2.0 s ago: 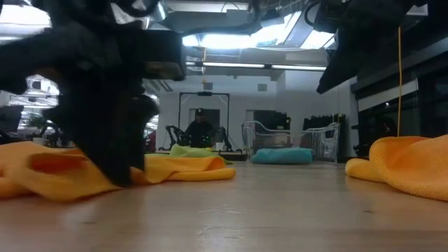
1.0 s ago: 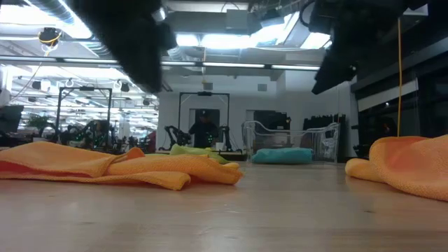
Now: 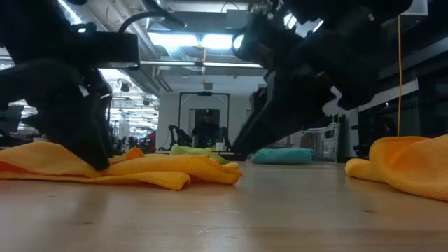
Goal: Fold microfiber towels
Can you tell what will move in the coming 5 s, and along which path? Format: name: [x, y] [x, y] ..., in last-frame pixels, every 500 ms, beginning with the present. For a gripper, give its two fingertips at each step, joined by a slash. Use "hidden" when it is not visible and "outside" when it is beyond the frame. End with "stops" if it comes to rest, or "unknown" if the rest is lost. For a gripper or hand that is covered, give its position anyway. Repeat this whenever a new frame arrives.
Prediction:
orange microfiber towel: [112, 167] [112, 167] [112, 167] [113, 167] [114, 166] [118, 162] [161, 119] [189, 94] [202, 78] [187, 71] [185, 81]
robot's left gripper: [112, 158]/[107, 165] [112, 160]/[107, 168] [107, 164]/[100, 171] [108, 155]/[101, 161] [105, 163]/[98, 171] [97, 163]/[97, 163] [101, 48]/[101, 48] outside outside outside outside
robot's right gripper: [236, 159]/[230, 158] [221, 183]/[215, 177] [215, 179]/[213, 176] [214, 178]/[214, 178] [215, 179]/[215, 179] [217, 173]/[217, 173] [267, 66]/[267, 66] outside outside outside outside

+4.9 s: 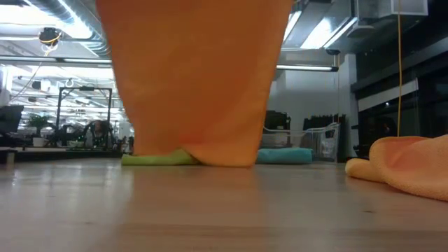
orange microfiber towel: [194, 77] [161, 97] [167, 125] [158, 158] [161, 175] [158, 175] [156, 175] [134, 172] [126, 171] [123, 173] [107, 175]
robot's left gripper: outside outside [54, 35]/[54, 35] [81, 114]/[81, 114] [94, 118]/[89, 124] [99, 100]/[95, 104] [149, 127]/[148, 128] [63, 156]/[53, 164] [154, 139]/[153, 145] [178, 193]/[180, 197] [72, 122]/[65, 115]
robot's right gripper: outside outside [287, 73]/[287, 73] [261, 131]/[261, 130] [259, 136]/[260, 132] [274, 140]/[273, 137] [299, 121]/[298, 117] [309, 99]/[308, 97] [307, 99]/[307, 97] [315, 100]/[312, 98] [310, 82]/[298, 87]

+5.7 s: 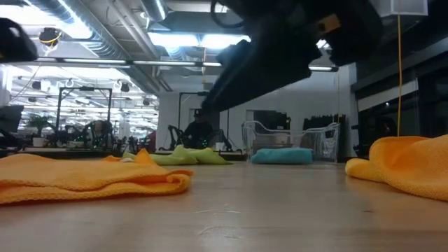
orange microfiber towel: [85, 178] [84, 178] [83, 178] [83, 178] [86, 177] [107, 175] [174, 173] [183, 146] [180, 140] [178, 140] [178, 156]
robot's left gripper: outside outside outside outside outside [11, 210]/outside [94, 197]/[94, 197] [106, 135]/[106, 135] [100, 50]/[100, 50] [124, 89]/[124, 89] [120, 133]/[119, 134]
robot's right gripper: [213, 115]/[203, 117] [185, 154]/[176, 154] [180, 208]/[169, 199] [169, 164]/[154, 158] [193, 217]/[181, 206] [197, 216]/[195, 213] [268, 198]/[267, 198] [312, 195]/[311, 195] [254, 96]/[254, 96] [224, 114]/[224, 114] [212, 133]/[212, 131]

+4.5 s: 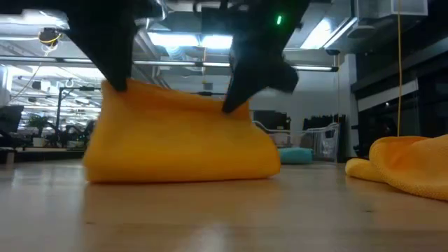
orange microfiber towel: [178, 140] [178, 156] [178, 167] [178, 167] [178, 167] [178, 167] [178, 167] [179, 166] [190, 159] [222, 120] [259, 91]
robot's left gripper: [124, 89]/[124, 89] [120, 133]/[119, 134] [129, 115]/[120, 124] [111, 69]/[104, 74] [104, 90]/[101, 92] [109, 94]/[108, 97] [107, 92]/[104, 94] [107, 92]/[104, 94] [108, 91]/[106, 93] stops
robot's right gripper: [224, 114]/[224, 114] [212, 133]/[212, 131] [213, 139]/[214, 132] [287, 130]/[283, 123] [355, 132]/[341, 132] [244, 61]/[233, 77] [181, 91]/[181, 94] [180, 191]/[180, 172] [188, 190]/[190, 189] [213, 107]/[213, 107] [258, 59]/[258, 59]

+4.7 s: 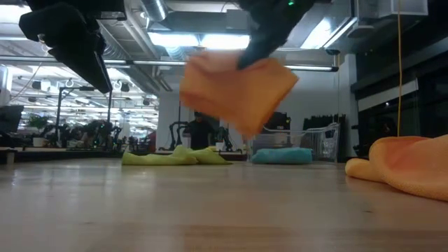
orange microfiber towel: [238, 90] [273, 93] [284, 116] [286, 126] [287, 133] [290, 139] [290, 141] stops
robot's left gripper: [110, 90]/[108, 91] [111, 90]/[108, 91] [111, 90]/[108, 91] [111, 90]/[108, 91] [111, 90]/[108, 91] [111, 90]/[108, 91] [111, 90]/[108, 91] [111, 90]/[108, 91] [117, 87]/[115, 87] [121, 85]/[120, 84] [124, 83]/[123, 82]
robot's right gripper: [233, 73]/[234, 73] [267, 72]/[267, 72] [277, 102]/[277, 102] [277, 113]/[276, 112] [279, 113]/[279, 113] [279, 119]/[278, 118] [271, 116]/[270, 116] [267, 95]/[264, 101] [358, 83]/[347, 94] [376, 94]/[365, 100] [368, 150]/[365, 149]

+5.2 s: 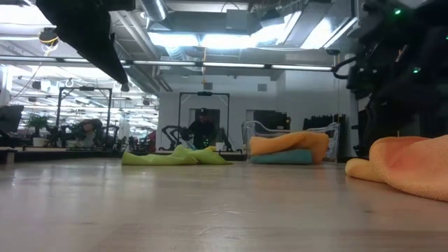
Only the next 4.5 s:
orange microfiber towel: [412, 167] [412, 167] [411, 167] [404, 166] [378, 160] [266, 130] [262, 133] [258, 137] [245, 146] [206, 170]
robot's left gripper: [126, 82]/[125, 80] [127, 81]/[127, 79] [127, 81]/[127, 79] [127, 81]/[127, 79] [132, 78]/[132, 75] [193, 20]/[196, 11] [221, 51]/[223, 43] [277, 117]/[287, 121] [202, 166]/[208, 175] [130, 203]/[116, 209]
robot's right gripper: [360, 152]/[358, 151] [358, 160]/[354, 160] [358, 174]/[353, 172] [344, 180]/[340, 176] [297, 129]/[297, 128] [252, 26]/[252, 26] [248, 14]/[248, 14] [251, 24]/[251, 24] [305, 73]/[305, 73] [296, 151]/[296, 151]

